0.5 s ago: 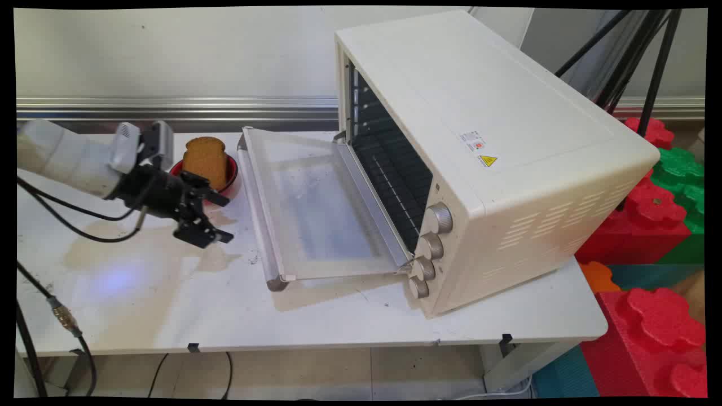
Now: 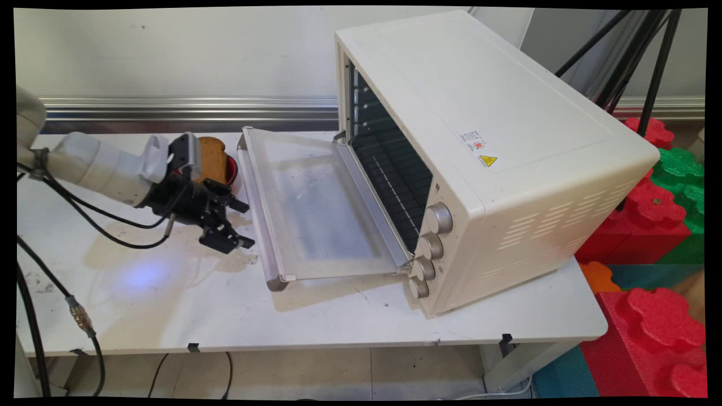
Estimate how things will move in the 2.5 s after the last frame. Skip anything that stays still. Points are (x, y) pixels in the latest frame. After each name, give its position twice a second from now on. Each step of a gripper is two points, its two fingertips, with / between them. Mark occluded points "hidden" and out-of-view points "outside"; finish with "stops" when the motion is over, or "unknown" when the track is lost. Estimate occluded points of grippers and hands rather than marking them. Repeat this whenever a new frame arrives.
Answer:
glass toaster oven door: (314, 204) (314, 204) (314, 204) (318, 196) (327, 186) (334, 177)
black robot gripper: (248, 209)/(254, 244) (261, 220)/(264, 233) (264, 221)/(266, 228) (273, 204)/(275, 212) (287, 184)/(288, 191) (298, 169)/(299, 176)

